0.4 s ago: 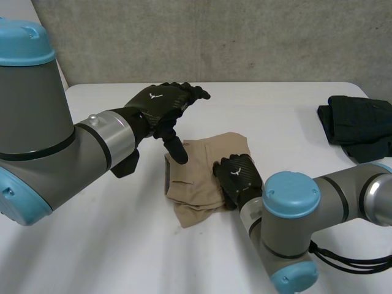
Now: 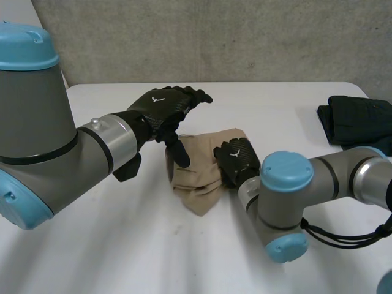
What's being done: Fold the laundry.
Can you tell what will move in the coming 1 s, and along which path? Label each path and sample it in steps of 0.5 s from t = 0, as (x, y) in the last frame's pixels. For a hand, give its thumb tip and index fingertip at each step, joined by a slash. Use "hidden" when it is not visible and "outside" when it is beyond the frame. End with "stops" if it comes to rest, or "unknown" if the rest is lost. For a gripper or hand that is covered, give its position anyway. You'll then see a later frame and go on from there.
folded tan shorts: (207, 167) (277, 145) (347, 62)
left black-gloved robot hand: (186, 165)/(211, 100) (189, 169)/(215, 104) (198, 177)/(226, 112)
right black-gloved robot hand: (220, 171)/(217, 151) (293, 146)/(288, 125) (363, 48)/(364, 23)

